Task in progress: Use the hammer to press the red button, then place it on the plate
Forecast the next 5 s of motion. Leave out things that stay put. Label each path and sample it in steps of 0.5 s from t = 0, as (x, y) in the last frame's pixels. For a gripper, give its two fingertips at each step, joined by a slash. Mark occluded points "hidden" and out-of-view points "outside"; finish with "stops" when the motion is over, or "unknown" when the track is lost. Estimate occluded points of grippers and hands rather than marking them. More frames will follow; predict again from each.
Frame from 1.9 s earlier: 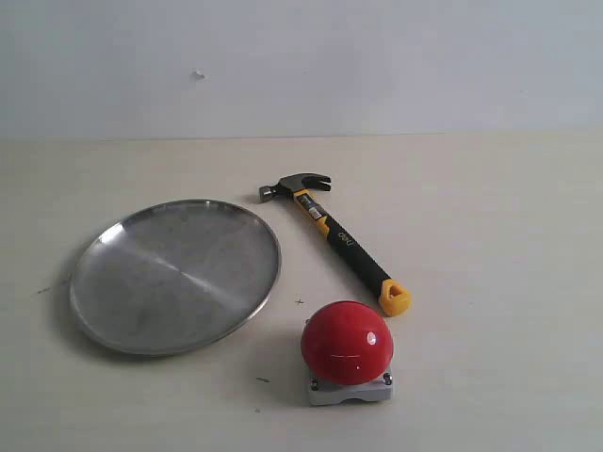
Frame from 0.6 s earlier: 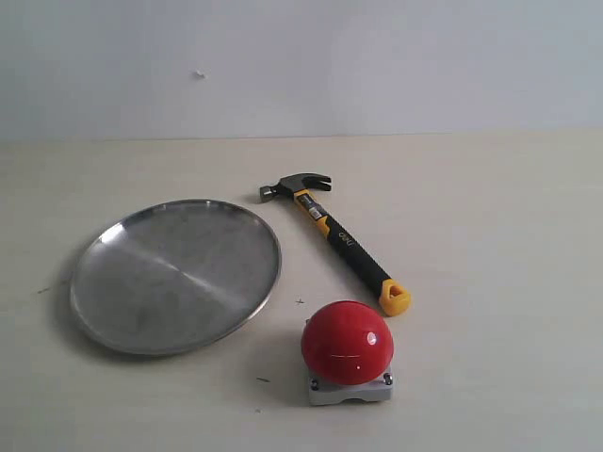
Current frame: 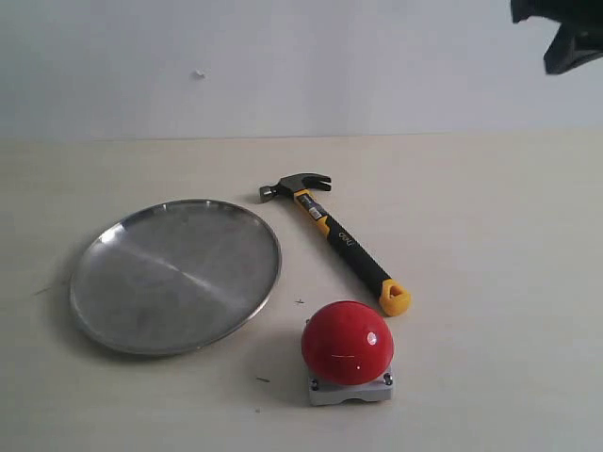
black and yellow claw hammer: (341, 239) (341, 239) (341, 239) (341, 239) (341, 238) (342, 236) (330, 194) (323, 147) (334, 109) (358, 101) (435, 121)
robot's right gripper: (545, 72)/(545, 72) (364, 155)/(365, 155) (316, 200)/(316, 200) (297, 213)/(329, 199) (305, 232)/(335, 218) (313, 232)/(332, 221) (301, 198)/(320, 191) (296, 145)/(318, 140) (321, 91)/(345, 86) (313, 70)/(339, 66) (416, 72)/(448, 69)

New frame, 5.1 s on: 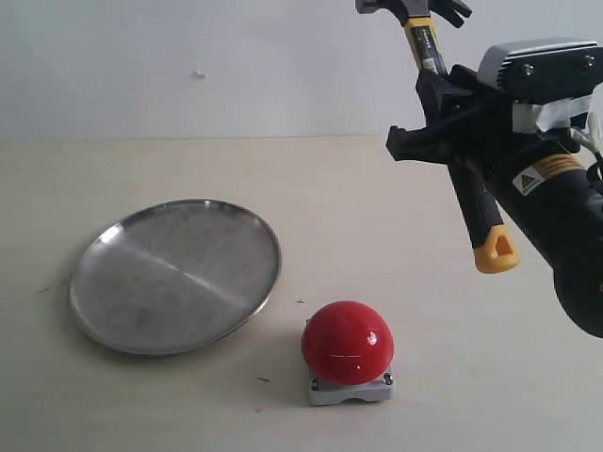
black and yellow claw hammer: (453, 127) (468, 97) (534, 65) (566, 62) (560, 63) (540, 68) (503, 77) (466, 86) (444, 91) (444, 91) (434, 90)
robot's left gripper: outside outside outside outside outside outside (26, 216)/(27, 216) (311, 193)/(342, 215) (442, 162)/(499, 176) (456, 150)/(514, 153) (464, 145)/(520, 143)
robot's right gripper: (418, 79)/(450, 75) (439, 32)/(471, 31) outside outside outside outside (415, 25)/(446, 24) (405, 11)/(436, 10) (405, 11)/(435, 11) (405, 11)/(435, 11) (389, 9)/(420, 5)

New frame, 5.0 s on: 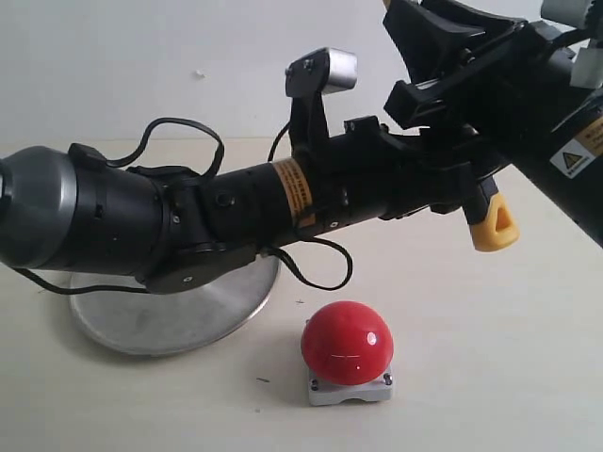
black and yellow claw hammer: (434, 90) (428, 87) (383, 92) (349, 94) (287, 74) (236, 68) (217, 68) (216, 80) (215, 92) (212, 94) (223, 101)
robot's left gripper: (464, 145)/(520, 143) (481, 144)/(509, 143) (456, 161)/(480, 164) (378, 199)/(397, 210) (334, 155)/(353, 166) (286, 144)/(301, 155) (279, 139)/(290, 148) (289, 166)/(296, 181) (297, 184)/(298, 204) (300, 187)/(299, 210) (309, 194)/(308, 218)
robot's right gripper: (389, 9)/(420, 5) (391, 8)/(424, 2) outside outside (472, 77)/(529, 46) (370, 181)/(390, 141) (391, 124)/(403, 94) (312, 104)/(323, 72) (252, 127)/(262, 86) (238, 124)/(250, 84) (237, 115)/(249, 76)

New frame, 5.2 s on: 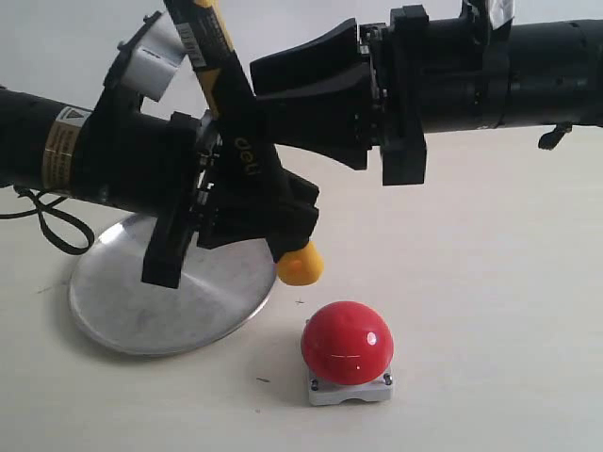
black and yellow claw hammer: (232, 105) (245, 93) (259, 82) (268, 80) (269, 82) (275, 84) (280, 86) (281, 90) (289, 97) (334, 89) (397, 56)
robot's left gripper: (323, 200)/(323, 224) (338, 193)/(341, 217) (348, 170)/(354, 192) (353, 170)/(361, 192) (354, 175)/(360, 197) (357, 181)/(364, 205) (357, 177)/(365, 199) (347, 159)/(370, 226) (307, 152)/(331, 208) (311, 186)/(317, 201) (247, 150)/(248, 150)
robot's right gripper: (236, 116)/(247, 77) (235, 113)/(248, 80) (233, 122)/(247, 94) (239, 123)/(251, 96) (239, 126)/(252, 92) (235, 119)/(251, 86) (237, 113)/(242, 97) (240, 108)/(247, 95) (248, 103)/(257, 89) (284, 70)/(298, 57) (353, 38)/(373, 29)

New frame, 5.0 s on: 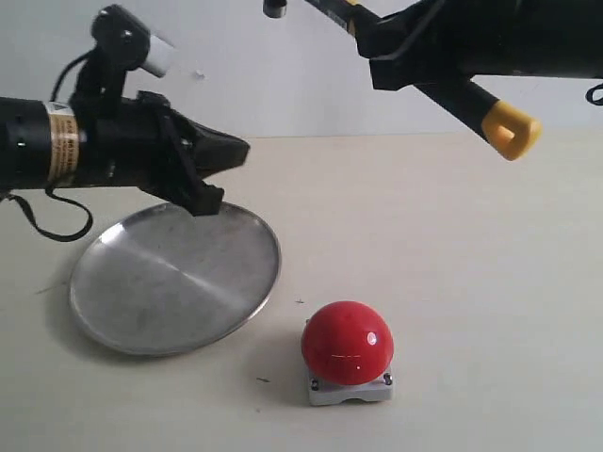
black and yellow claw hammer: (397, 56) (378, 60) (376, 75) (443, 135) (481, 320) (471, 350) (489, 328) (496, 340) (482, 326) (465, 216) (370, 156)
red dome button on grey base: (348, 351) (348, 351) (348, 351) (348, 351) (348, 351) (348, 351) (348, 351) (335, 357) (296, 376) stops
robot's left gripper: (247, 150)/(248, 150) (6, 104)/(7, 104) outside outside outside outside stops
robot's right gripper: (353, 38)/(373, 29) (325, 35)/(344, 26) (327, 73)/(344, 62) (400, 130)/(420, 119) (449, 328)/(467, 312) (439, 354)/(456, 340) (466, 325)/(485, 309) (472, 377)/(492, 366) (469, 310)/(490, 302) (440, 173)/(461, 167) (325, 150)/(341, 144)

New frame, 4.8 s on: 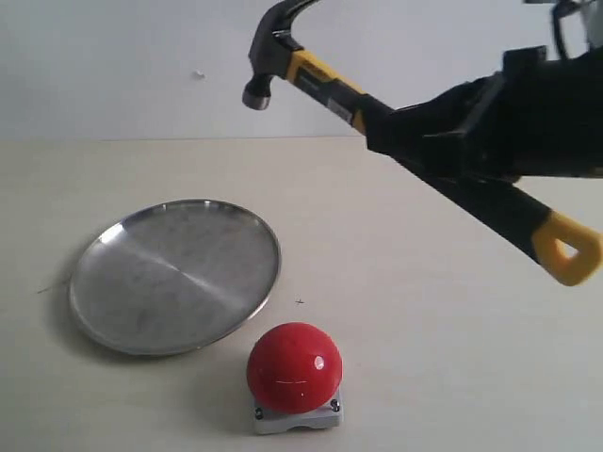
black and yellow claw hammer: (415, 144) (304, 175) (254, 178) (219, 210) (211, 218) (220, 224) (234, 226) (238, 226) (238, 232) (236, 238) (236, 238)
robot's right gripper: (359, 132)/(377, 126) (273, 176)/(285, 168) (237, 180)/(245, 175) (204, 215)/(212, 210) (198, 224)/(207, 218) (203, 228)/(213, 224) (214, 226)/(225, 224) (219, 224)/(231, 222) (214, 214)/(231, 211) (227, 180)/(245, 177) (273, 157)/(273, 157)

